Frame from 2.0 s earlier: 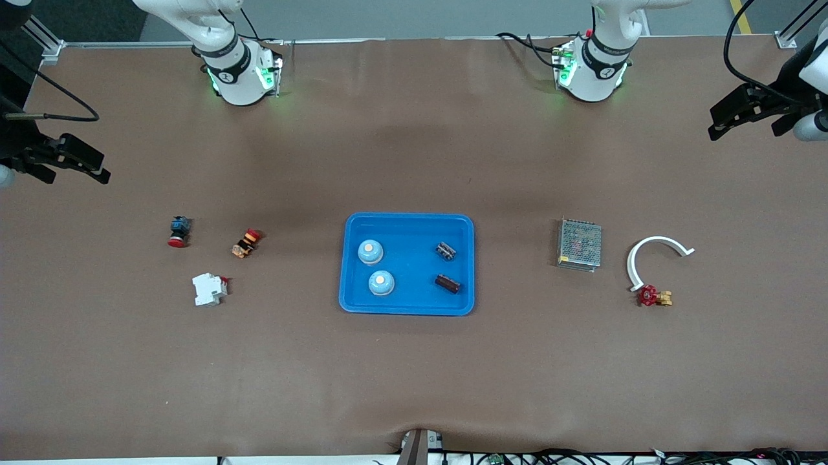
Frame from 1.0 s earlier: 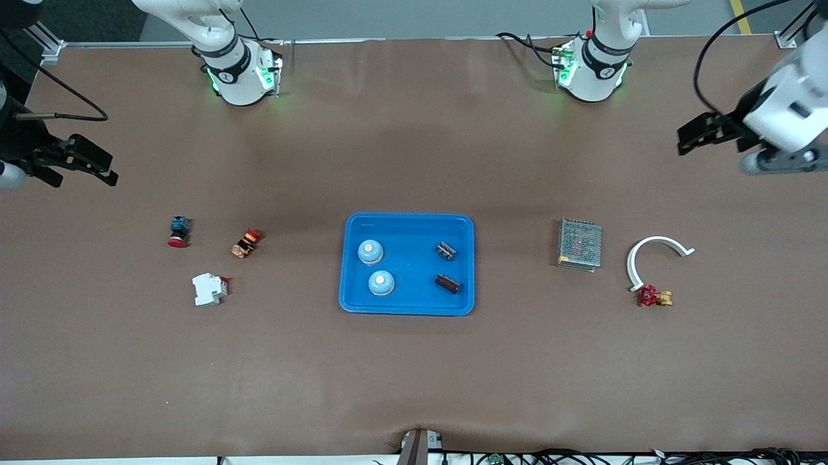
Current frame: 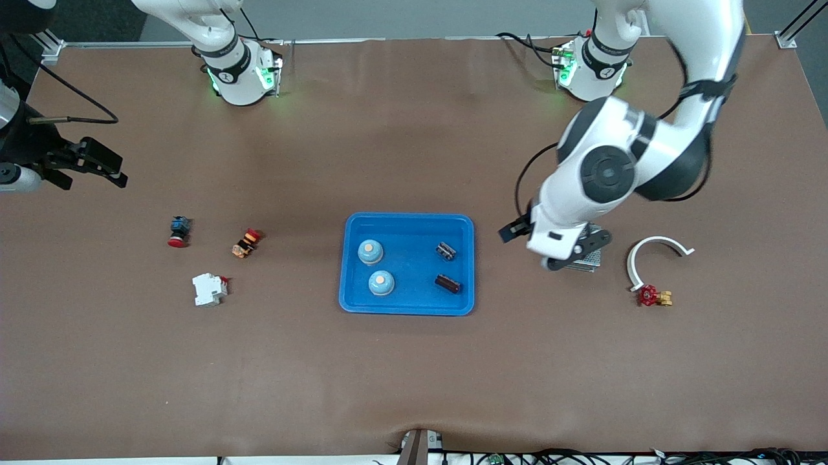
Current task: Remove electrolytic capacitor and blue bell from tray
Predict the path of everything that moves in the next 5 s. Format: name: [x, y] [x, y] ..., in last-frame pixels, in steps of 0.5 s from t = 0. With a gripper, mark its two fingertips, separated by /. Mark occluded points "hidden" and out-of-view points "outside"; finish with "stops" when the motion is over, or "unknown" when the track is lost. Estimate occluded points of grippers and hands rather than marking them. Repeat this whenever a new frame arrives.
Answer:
robot's left gripper: [509, 235]/[545, 216] [458, 255]/[484, 234] [436, 256]/[454, 240] [435, 255]/[449, 243] [440, 252]/[449, 244] [470, 263]/[479, 254] [539, 267]/[550, 258] [612, 255]/[625, 247] [664, 253]/[677, 246] [680, 257]/[692, 250] [673, 265]/[685, 258]
robot's right gripper: [74, 186]/[124, 184] [96, 186]/[147, 181] [206, 194]/[253, 193] [291, 208]/[333, 212] [338, 233]/[376, 237] [342, 241]/[378, 246] [351, 247]/[386, 251] [345, 256]/[379, 259] [347, 254]/[381, 257] [351, 249]/[385, 252] [353, 249]/[387, 251]

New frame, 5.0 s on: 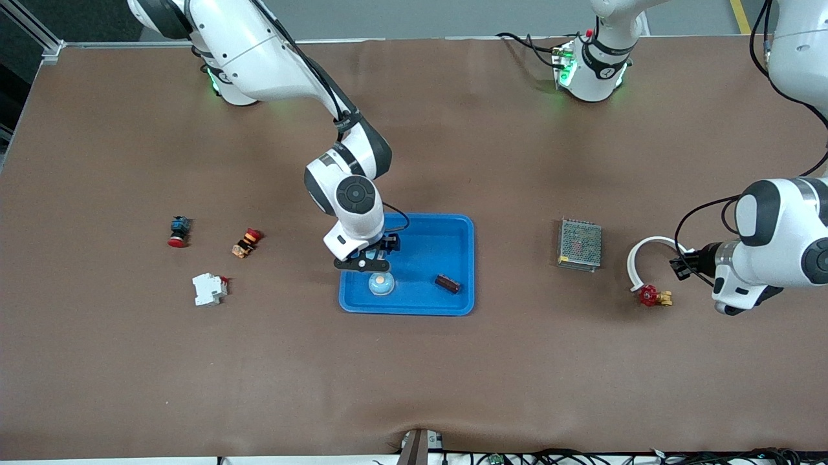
robot's left gripper: [674, 264]/[685, 258] [660, 268]/[670, 262] [652, 270]/[666, 262] [655, 277]/[684, 257] [605, 285]/[632, 258] [543, 289]/[567, 259] [490, 304]/[507, 271] [452, 304]/[465, 273] [442, 294]/[453, 269] [441, 289]/[450, 269] [444, 285]/[449, 274]
robot's right gripper: [353, 249]/[387, 251] [354, 253]/[387, 254] [355, 254]/[388, 255] [361, 255]/[383, 256] [361, 255]/[384, 256] [365, 244]/[389, 243] [308, 254]/[334, 248] [229, 280]/[254, 266] [176, 293]/[196, 272] [141, 308]/[156, 284] [139, 312]/[151, 289]

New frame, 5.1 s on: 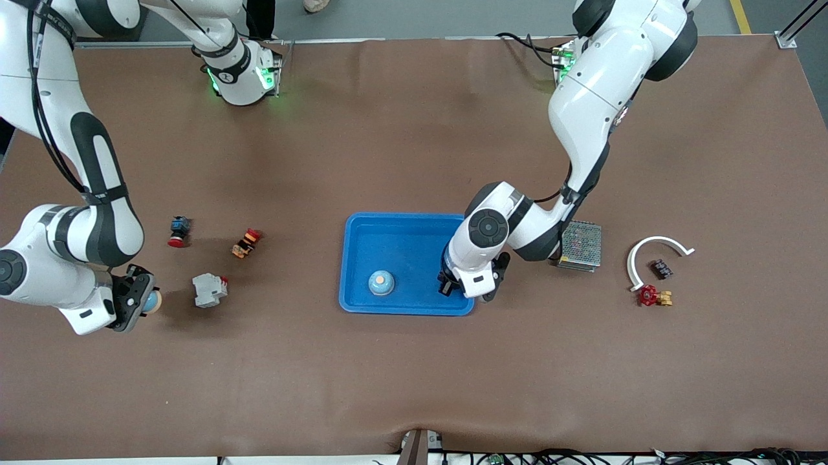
dark brown cylindrical capacitor: [449, 282] [486, 275] [524, 268] [564, 257] [618, 226] [654, 211] [652, 210] [644, 214] [636, 218] stops
robot's left gripper: [444, 285]/[449, 274] [451, 286]/[456, 275] [497, 275]/[505, 264] [564, 257]/[574, 247] [618, 225]/[630, 217] [655, 209]/[667, 202] [642, 211]/[653, 205] [629, 220]/[639, 214] [628, 227]/[647, 217] [649, 236]/[683, 220] [666, 241]/[703, 223]
robot's right gripper: [142, 313]/[153, 290] [150, 315]/[161, 293] [153, 317]/[164, 295] [155, 317]/[166, 295] [157, 316]/[168, 294] [153, 321]/[169, 288] [143, 320]/[165, 287] [172, 302]/[207, 279] [237, 281]/[278, 276] [297, 270]/[337, 277] [350, 270]/[385, 278]

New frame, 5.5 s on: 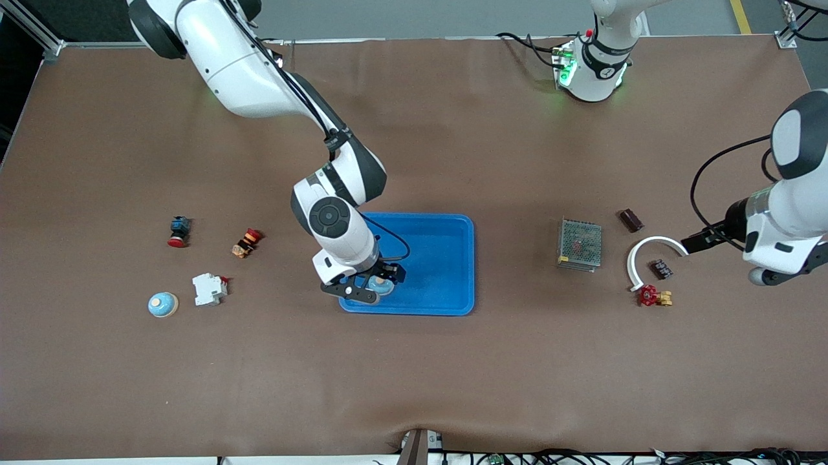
light blue bell: [380, 283] [380, 283] [380, 283] [380, 283] [379, 278] [378, 274] [375, 269] [307, 251] [241, 239] [187, 251] [196, 250]
robot's left gripper: [686, 244]/[727, 225] [704, 228]/[750, 209] [698, 211]/[747, 196] [697, 197]/[749, 186] [678, 167]/[733, 159] [677, 153]/[732, 146] [676, 151]/[728, 144] [679, 145]/[731, 138] [693, 158]/[747, 151] stops
robot's right gripper: [361, 273]/[395, 280] [366, 271]/[398, 278] [366, 277]/[398, 284] [366, 278]/[398, 285] [371, 281]/[394, 286] [371, 283]/[394, 288] [362, 264]/[388, 266] [302, 247]/[331, 242] [218, 241]/[244, 229] [173, 259]/[196, 242] [187, 256]/[207, 239]

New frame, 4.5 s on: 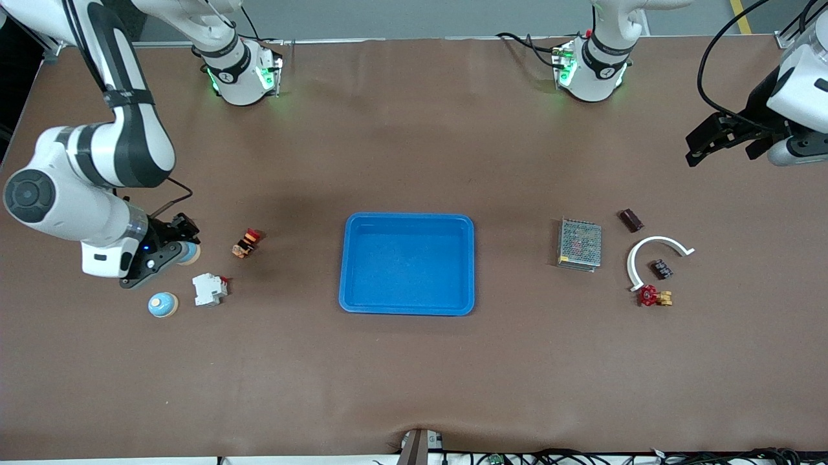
light blue bell: [186, 251] [196, 250] [200, 244] [204, 242] stops
robot's right gripper: [172, 258]/[196, 241] [187, 257]/[207, 240] [188, 251]/[206, 234] [196, 249]/[213, 232] [199, 251]/[216, 234] [200, 250]/[217, 234] [189, 254]/[214, 232] [172, 251]/[202, 231] [144, 221]/[185, 208] [99, 177]/[149, 168] [23, 141]/[80, 135]

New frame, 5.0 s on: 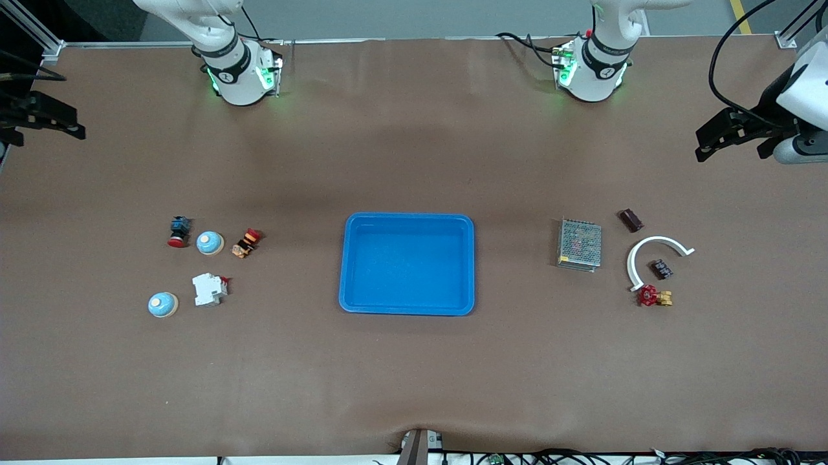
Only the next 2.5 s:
robot's left gripper: [700, 158]/[756, 155] [701, 158]/[758, 154] [700, 154]/[757, 153] [699, 148]/[756, 149] [702, 138]/[760, 139] [710, 136]/[769, 137]
robot's right gripper: [26, 141]/[83, 134] [10, 151]/[68, 146] [23, 165]/[78, 160] [50, 186]/[102, 180] [61, 180]/[111, 175] [58, 169]/[109, 164]

